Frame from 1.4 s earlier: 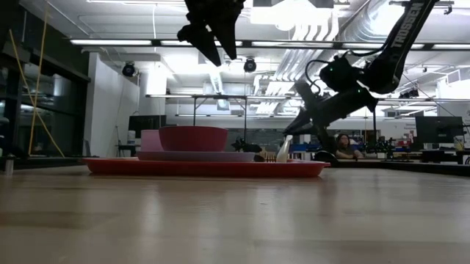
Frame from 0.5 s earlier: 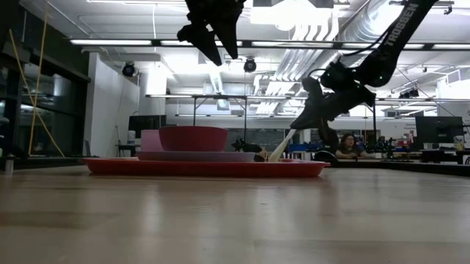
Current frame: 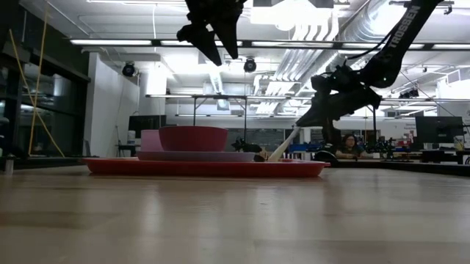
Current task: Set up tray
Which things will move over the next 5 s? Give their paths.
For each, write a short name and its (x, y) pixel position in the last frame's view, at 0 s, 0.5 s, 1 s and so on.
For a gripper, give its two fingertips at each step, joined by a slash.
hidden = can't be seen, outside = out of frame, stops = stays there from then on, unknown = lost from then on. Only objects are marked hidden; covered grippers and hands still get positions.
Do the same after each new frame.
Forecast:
robot's left gripper: (219, 67)/(235, 59) (220, 67)/(237, 58) (227, 68)/(240, 63) (257, 85)/(270, 74) (274, 110)/(289, 102) (278, 129)/(294, 123) (275, 134)/(291, 130) (275, 139)/(291, 136) (276, 145)/(292, 143) (281, 144)/(289, 143) (286, 143)/(287, 142)

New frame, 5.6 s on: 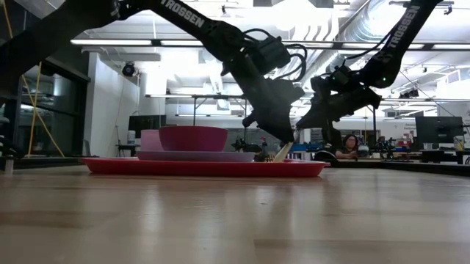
light wooden knife: (287, 146) (289, 144) (289, 144) (288, 144) (288, 144) (284, 144) (283, 144) (283, 143) (283, 138) (284, 131) (289, 128)
robot's left gripper: (288, 142)/(293, 141) (288, 142)/(293, 141) (288, 142)/(293, 140) (287, 142)/(293, 140) (286, 143)/(299, 137) (282, 143)/(295, 139) (286, 141)/(293, 139) (290, 140)/(294, 138) (289, 130)/(291, 129) (291, 126)/(294, 124) (297, 121)/(297, 121)
robot's right gripper: (296, 126)/(296, 126) (294, 123)/(294, 123) (291, 122)/(291, 122) (291, 122)/(291, 122) (291, 122)/(291, 122) (290, 120)/(290, 120) (290, 120)/(290, 120) (290, 119)/(290, 119) (290, 118)/(290, 118) (287, 111)/(287, 112) (287, 109)/(288, 114)

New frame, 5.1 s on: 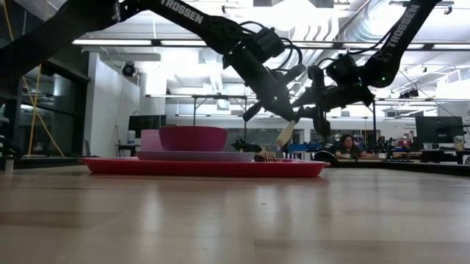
light wooden knife: (290, 127) (292, 125) (292, 127) (296, 125) (295, 126) (294, 126) (297, 122) (304, 117) (307, 115) (306, 118) (305, 119)
robot's left gripper: (297, 121)/(297, 121) (296, 121)/(296, 121) (290, 123)/(290, 123) (292, 122)/(292, 122) (290, 123)/(291, 123) (288, 124)/(289, 123) (291, 121)/(292, 120) (298, 114)/(299, 113) stops
robot's right gripper: (287, 108)/(288, 113) (291, 99)/(292, 105) (296, 90)/(296, 96) (296, 85)/(296, 91) (298, 84)/(298, 91) (307, 96)/(307, 106) (303, 109)/(305, 127) (298, 110)/(301, 128) (293, 108)/(295, 123) (292, 114)/(292, 116) (290, 115)/(291, 116)

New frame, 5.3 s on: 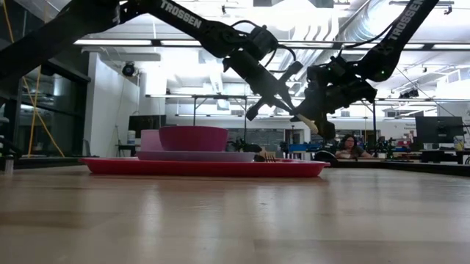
light wooden knife: (304, 120) (304, 120) (303, 120) (303, 120) (303, 121) (303, 123) (303, 129) (297, 137) (300, 145) (297, 155) (296, 155)
robot's left gripper: (297, 114)/(298, 113) (297, 113)/(298, 112) (296, 114)/(299, 111) (290, 118)/(300, 108) (292, 112)/(301, 99) (278, 111)/(288, 100) (254, 106)/(265, 97) (232, 99)/(243, 92) (225, 84)/(235, 78) stops
robot's right gripper: (290, 115)/(290, 117) (290, 115)/(290, 117) (290, 115)/(290, 117) (290, 115)/(290, 117) (290, 118)/(290, 119) (290, 120)/(291, 121) (288, 129)/(289, 131) (285, 139)/(286, 140) (289, 147)/(290, 148) (286, 158)/(288, 159) (286, 158)/(288, 159)

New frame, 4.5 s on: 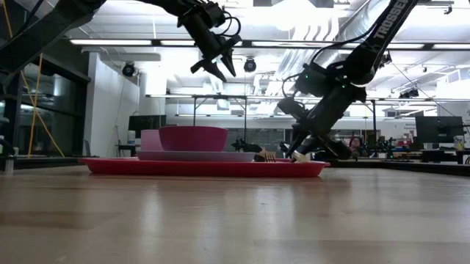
robot's left gripper: (225, 82)/(235, 76) (227, 81)/(236, 75) (227, 81)/(236, 75) (227, 81)/(236, 75) (227, 81)/(236, 75) (227, 81)/(236, 75) (227, 81)/(236, 75) (227, 81)/(236, 75) (208, 55)/(217, 49) (188, 32)/(196, 25) (175, 11)/(181, 2)
robot's right gripper: (286, 158)/(288, 159) (286, 158)/(288, 159) (284, 162)/(286, 164) (284, 162)/(286, 164) (284, 161)/(287, 164) (285, 163)/(288, 166) (286, 161)/(289, 163) (291, 151)/(294, 153) (297, 116)/(299, 117) (314, 88)/(315, 89) (336, 68)/(337, 69)

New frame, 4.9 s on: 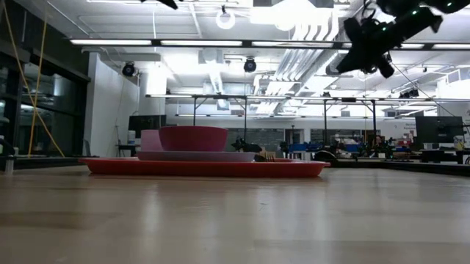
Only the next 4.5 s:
robot's left gripper: (177, 12)/(184, 3) (166, 17)/(171, 6) (141, 22)/(143, 8) (146, 60)/(150, 48) (148, 65)/(152, 52) (124, 64)/(128, 51) (122, 69)/(125, 57) (127, 70)/(128, 57) (116, 70)/(116, 58) (114, 85)/(111, 74)
robot's right gripper: (335, 71)/(336, 72) (351, 60)/(352, 61) (352, 60)/(353, 61) (341, 72)/(342, 73) (348, 70)/(349, 72) (356, 75)/(356, 76) (349, 82)/(349, 84) (346, 72)/(346, 74) (345, 67)/(345, 69) (347, 72)/(347, 74)

